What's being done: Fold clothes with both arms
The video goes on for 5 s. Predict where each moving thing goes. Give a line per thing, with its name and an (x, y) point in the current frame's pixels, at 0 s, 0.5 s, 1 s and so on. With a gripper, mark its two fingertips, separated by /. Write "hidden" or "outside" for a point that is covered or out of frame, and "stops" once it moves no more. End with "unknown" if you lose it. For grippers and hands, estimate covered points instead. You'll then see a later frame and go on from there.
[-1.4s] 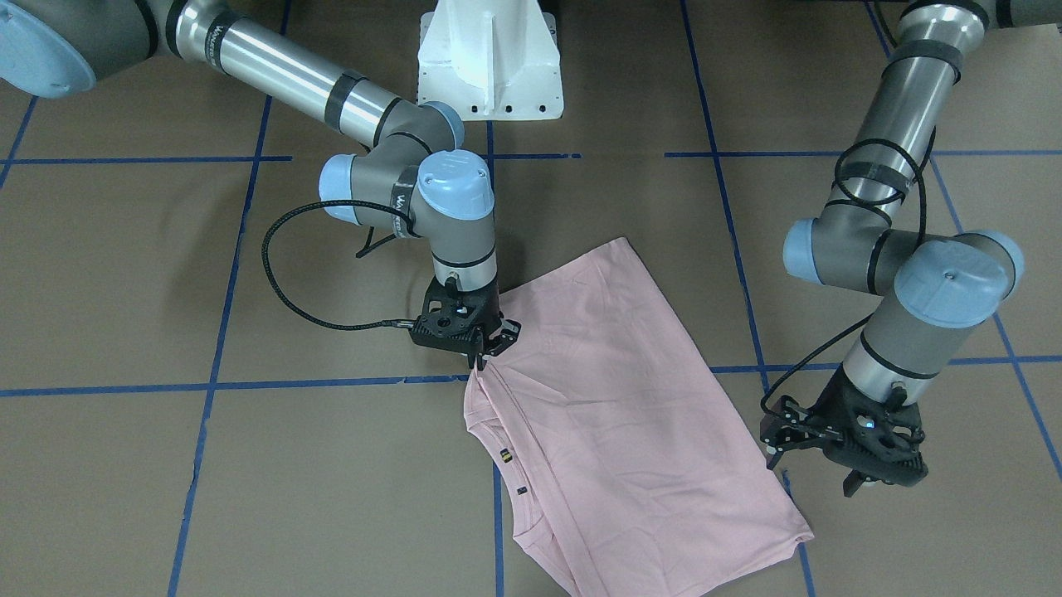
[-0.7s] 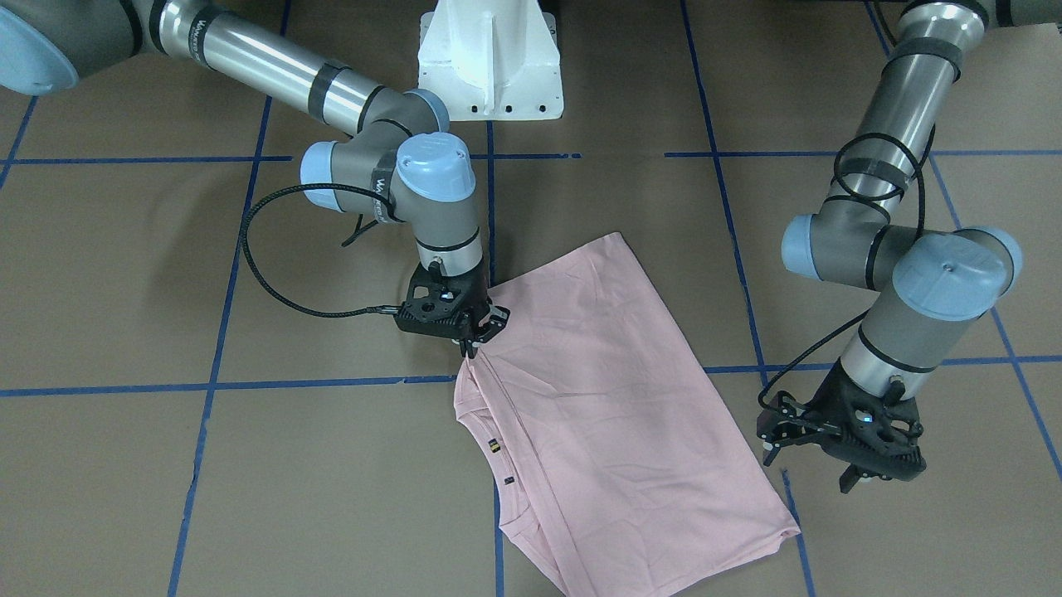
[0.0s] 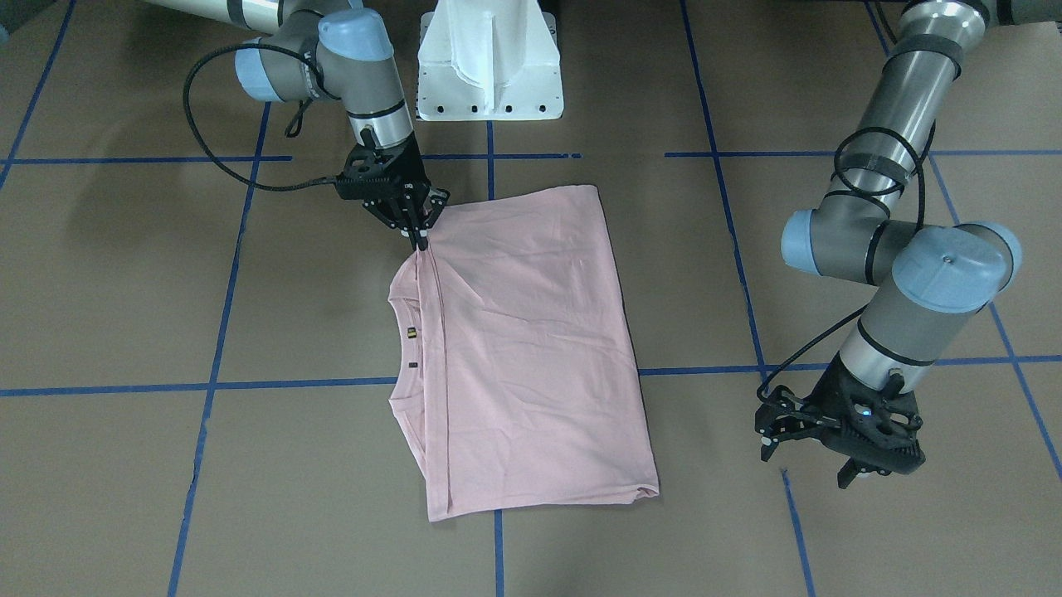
pink T-shirt: (524, 352) (516, 342) (507, 332) (501, 325) stops
robot's left gripper: (836, 483)/(765, 457) (830, 481)/(760, 455) (778, 431)/(713, 409) (663, 277)/(608, 260) (605, 195)/(557, 185) (600, 187)/(566, 182) (599, 181)/(566, 176) (595, 180)/(568, 176) (589, 180)/(572, 177) (579, 177)/(579, 177) (576, 176)/(576, 176)
robot's right gripper: (424, 249)/(421, 249) (418, 216)/(415, 216) (409, 190)/(368, 193) (407, 175)/(355, 180) (409, 173)/(357, 179) (409, 174)/(357, 179) (408, 174)/(356, 180) (408, 174)/(356, 180) (409, 174)/(356, 179) (413, 174)/(361, 178) (450, 176)/(406, 168)

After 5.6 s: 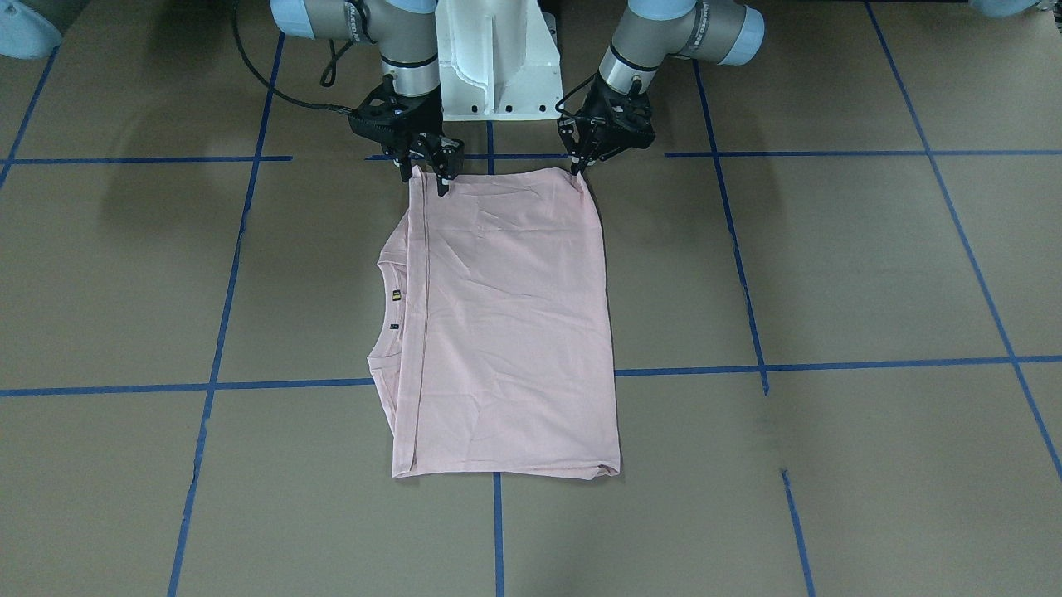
pink T-shirt: (501, 325) (501, 325) (501, 325) (501, 325) (500, 324) (500, 319) (501, 271) (503, 223) (508, 241) (514, 265) (521, 285)
robot's left gripper: (575, 174)/(574, 174) (575, 174)/(574, 174) (575, 174)/(574, 174) (574, 174)/(574, 174) (574, 173)/(573, 173) (573, 172)/(573, 172) (568, 111)/(567, 111) (566, 45)/(565, 44) (571, 85)/(570, 85) (591, 136)/(590, 136) (629, 235)/(626, 235)
robot's right gripper: (444, 194)/(410, 181) (447, 201)/(417, 188) (449, 195)/(422, 183) (447, 192)/(425, 183) (440, 191)/(431, 187) (437, 189)/(436, 188) (436, 161)/(435, 161) (416, 98)/(415, 97) (427, 123)/(426, 123) (442, 198)/(441, 198) (469, 300)/(466, 299)

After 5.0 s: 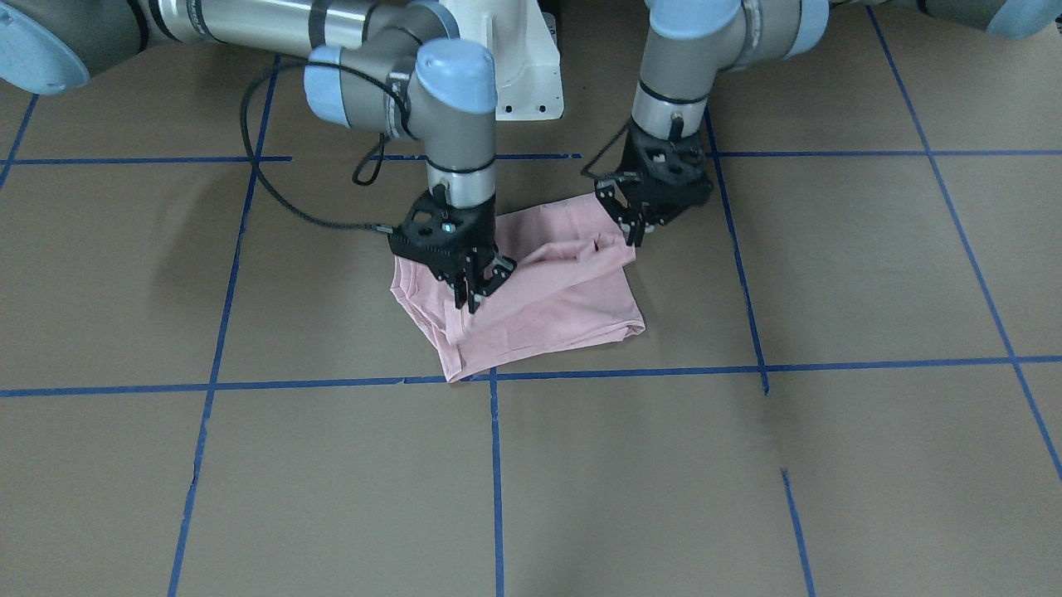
robot's left gripper: (637, 247)/(631, 247) (733, 328)/(676, 320) (758, 310)/(686, 292) (963, 293)/(880, 263) outside outside outside outside outside outside outside
robot's right gripper: (471, 313)/(465, 311) (474, 406)/(416, 390) (415, 410)/(346, 399) (126, 359)/(41, 368) outside outside outside outside outside stops

